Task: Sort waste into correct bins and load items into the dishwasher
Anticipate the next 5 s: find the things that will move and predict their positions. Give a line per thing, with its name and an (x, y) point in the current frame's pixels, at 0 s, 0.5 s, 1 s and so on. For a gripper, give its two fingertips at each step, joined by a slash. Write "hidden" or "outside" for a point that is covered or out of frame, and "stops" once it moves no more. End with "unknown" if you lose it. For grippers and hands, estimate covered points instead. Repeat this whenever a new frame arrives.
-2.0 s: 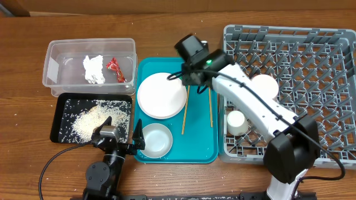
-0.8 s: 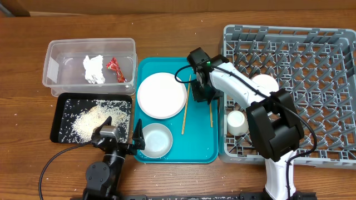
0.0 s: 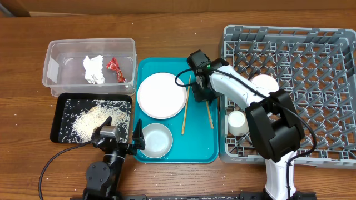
wooden chopstick: (206, 99) (201, 87) (236, 67) (233, 72) (230, 78) (229, 81) stops
wooden chopstick: (186, 104) (186, 104) (186, 104) (186, 104) (186, 104) (192, 99) (207, 85) (245, 75) (229, 81) stops
robot's right gripper: (207, 97)/(209, 97) (202, 81)/(202, 81) (236, 59)/(236, 59) (199, 73)/(212, 72) (184, 79)/(196, 80) (193, 85)/(195, 86) (208, 67)/(208, 67) (243, 47)/(244, 47) (222, 55)/(233, 55) (172, 101)/(182, 99) (175, 119)/(184, 119)

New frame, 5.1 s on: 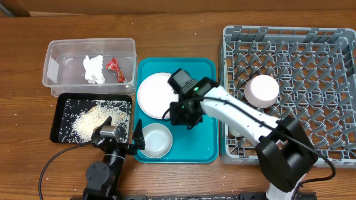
light grey bowl: (156, 141) (156, 141) (170, 122) hidden hidden (321, 81) (317, 83) (296, 90) stops
pinkish white plate: (162, 96) (162, 96) (162, 95) (162, 95) (162, 95) (162, 95) (162, 95) (162, 95) (162, 95) (161, 97) (172, 86)
robot's right gripper: (172, 124)/(181, 124) (171, 134)/(177, 134) (192, 118)/(192, 118) (301, 70)/(301, 70) outside (330, 92)/(330, 92) (316, 90)/(324, 92) (275, 74)/(295, 81) (187, 77)/(200, 79) (184, 101)/(190, 102) (194, 95)/(194, 95)

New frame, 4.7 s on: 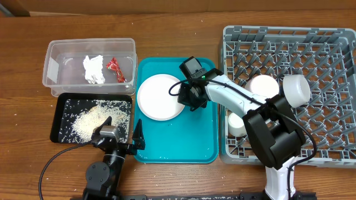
pinkish white plate: (161, 97) (206, 76) (321, 57) (341, 63) (325, 68) (301, 71) (293, 72) stops
robot's right gripper: (186, 102)/(186, 102) (231, 74)/(232, 74) (345, 80)/(346, 80) outside (323, 76)/(325, 76) (305, 76)/(322, 78) (256, 76)/(286, 81) (199, 101)/(233, 96) (245, 92)/(284, 86) (268, 94)/(301, 94) (261, 110)/(291, 107)

